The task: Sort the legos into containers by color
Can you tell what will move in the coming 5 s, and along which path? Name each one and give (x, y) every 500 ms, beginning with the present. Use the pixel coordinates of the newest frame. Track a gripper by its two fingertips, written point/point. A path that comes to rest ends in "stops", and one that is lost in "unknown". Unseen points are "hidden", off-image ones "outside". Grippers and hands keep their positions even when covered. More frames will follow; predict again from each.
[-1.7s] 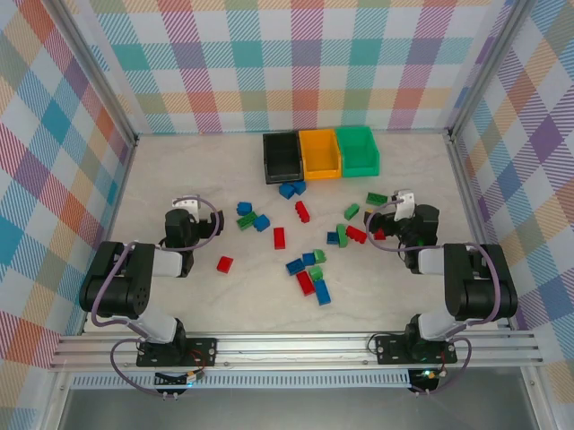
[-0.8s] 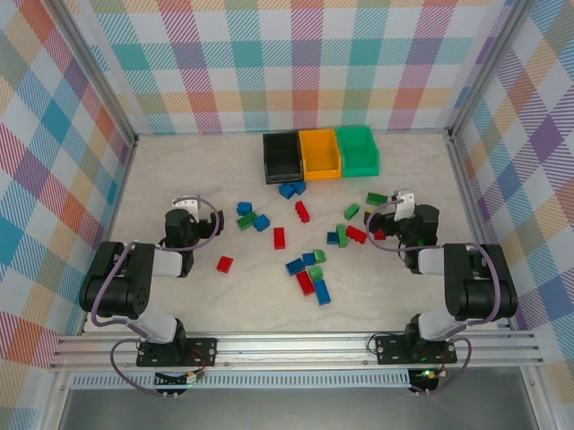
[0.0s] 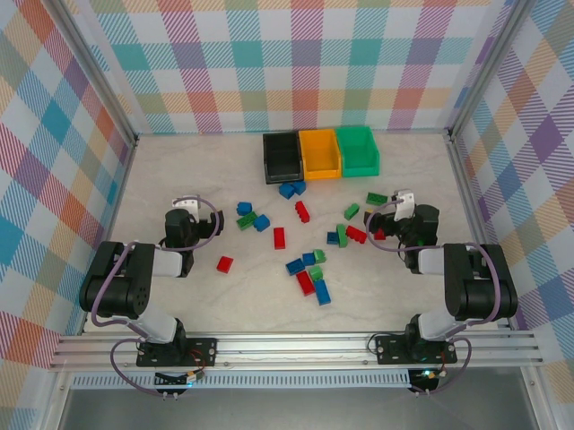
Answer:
red rectangular brick: (378, 230) (378, 230) (378, 230) (378, 230) (378, 230) (377, 231) (374, 213) (367, 190) (361, 167) (355, 149) (355, 149)
robot's left gripper: (186, 212)/(216, 211) (186, 212)/(216, 211) (181, 194)/(212, 191) (179, 170)/(207, 157) (198, 203)/(222, 188) (202, 205)/(225, 189) (206, 210)/(228, 193) (210, 219)/(232, 203) (203, 225)/(228, 212) (201, 227)/(226, 215) (199, 229)/(225, 217)
robot's right gripper: (369, 210)/(395, 205) (374, 208)/(402, 205) (383, 184)/(413, 184) (369, 204)/(390, 213) (371, 226)/(388, 233) (370, 232)/(380, 234) (372, 214)/(377, 215) (351, 148)/(366, 151) (365, 196)/(384, 199) (363, 195)/(388, 199) (367, 201)/(382, 203)

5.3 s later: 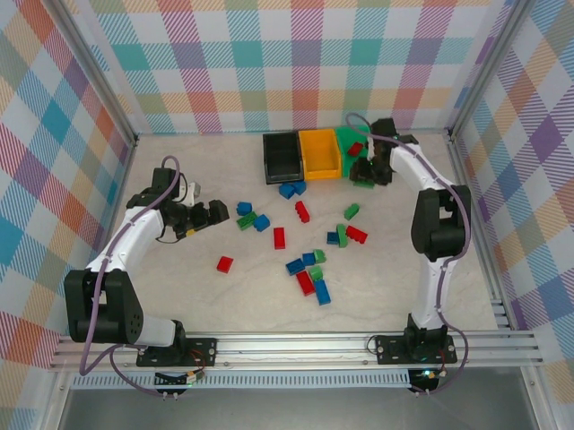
long green brick: (363, 182) (316, 150) (322, 162) stops
green brick: (352, 211) (352, 211) (352, 211) hidden hidden hidden hidden (353, 214) (364, 223) hidden hidden
long green brick: (342, 236) (342, 236) (342, 236) (342, 236) (340, 236) (339, 238) (338, 239) (337, 242) (335, 254) (334, 259) (334, 259)
robot's left gripper: (198, 229)/(224, 218) (195, 226)/(222, 215) (199, 228)/(224, 215) (198, 231)/(224, 217) (192, 230)/(219, 218) (190, 230)/(218, 219) (188, 231)/(216, 220) (185, 233)/(214, 223) (185, 233)/(214, 222) (191, 233)/(219, 220) (189, 236)/(217, 224)
robot's right gripper: (354, 180)/(370, 182) (318, 148)/(339, 152) (334, 203)/(356, 206) (339, 230)/(360, 231) (332, 225)/(348, 226) (335, 226)/(338, 226) (335, 215)/(354, 216) (341, 209)/(358, 211) (339, 205)/(352, 207) (354, 226)/(372, 226) (356, 223)/(362, 223)

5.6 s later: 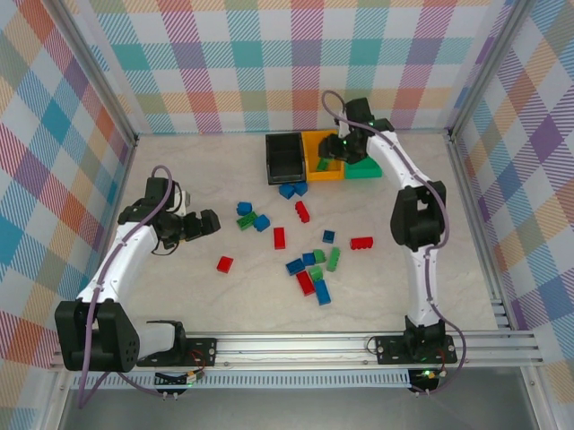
long green brick: (334, 259) (334, 259) (333, 259) (330, 253) (321, 216) (314, 180) (309, 150) stops
robot's right gripper: (322, 155)/(336, 158) (320, 204)/(338, 206) (326, 258)/(344, 257) (327, 258)/(333, 258) (320, 208)/(325, 208) (313, 168)/(318, 169) (309, 148)/(316, 149) (313, 180)/(329, 181) (313, 248)/(330, 246) (306, 250)/(322, 249) (315, 252)/(322, 252)

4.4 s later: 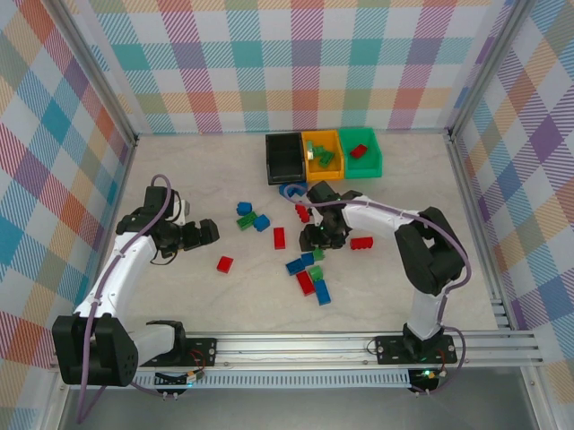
small green brick: (318, 254) (320, 257) (319, 260) (319, 260) (319, 260) (319, 262) (319, 230) (318, 198) (317, 172) hidden (320, 166)
robot's right gripper: (306, 249)/(322, 248) (314, 253)/(323, 252) (314, 215)/(321, 215) (314, 148)/(325, 150) (321, 207)/(334, 207) (315, 258)/(329, 256) (313, 259)/(324, 258) (311, 248)/(319, 248) (314, 157)/(326, 159) (315, 195)/(330, 196) (311, 267)/(326, 265)

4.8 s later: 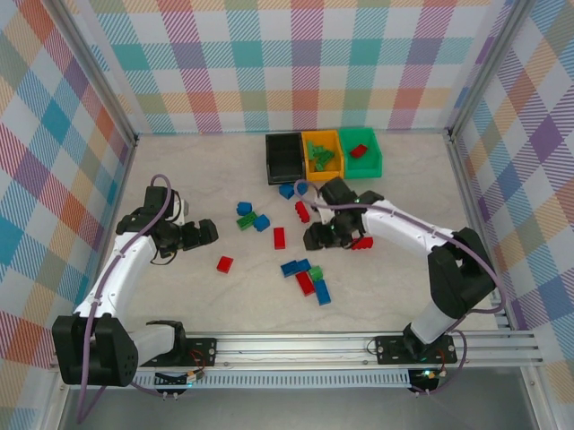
small green brick: (316, 273) (316, 273) (317, 274) (315, 274) (318, 275) (321, 257) hidden hidden hidden (317, 155) (317, 155)
long red brick: (305, 283) (305, 283) (306, 282) (305, 281) (297, 297) (292, 309) stops
robot's left gripper: (182, 246)/(212, 237) (182, 247)/(212, 237) (182, 247)/(212, 237) (182, 246)/(212, 237) (182, 246)/(212, 236) (182, 246)/(212, 236) (181, 246)/(212, 236) (182, 245)/(212, 236) (216, 240)/(242, 233) (230, 225)/(251, 227) (238, 216)/(257, 221)
robot's right gripper: (309, 246)/(324, 244) (306, 277)/(321, 273) (307, 276)/(321, 273) (306, 271)/(321, 268) (309, 270)/(324, 269) (314, 266)/(322, 266) (326, 173)/(334, 175) (315, 166)/(331, 169) (325, 202)/(342, 205) (329, 217)/(345, 219) (330, 218)/(346, 220)

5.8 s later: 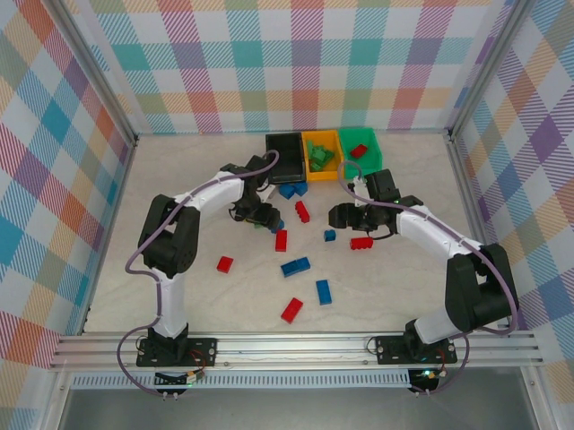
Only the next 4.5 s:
long green brick: (259, 219) (259, 219) (259, 219) (259, 219) (258, 219) (257, 219) (257, 219) hidden hidden (325, 160)
blue square brick: (276, 225) (276, 221) (275, 217) stops
robot's left gripper: (251, 222)/(271, 227) (250, 219)/(269, 217) (251, 217)/(270, 212) (248, 218)/(269, 213) (246, 219)/(265, 214) (249, 220)/(263, 218) (254, 220)/(262, 219) (301, 162)/(310, 161) (309, 158)/(329, 154) (273, 184)/(297, 180)
robot's right gripper: (330, 220)/(347, 222) (331, 224)/(348, 226) (331, 224)/(348, 226) (331, 224)/(347, 225) (330, 223)/(347, 225) (330, 223)/(347, 225) (330, 224)/(347, 225) (331, 237)/(348, 239) (333, 236)/(349, 238) (327, 230)/(344, 233)

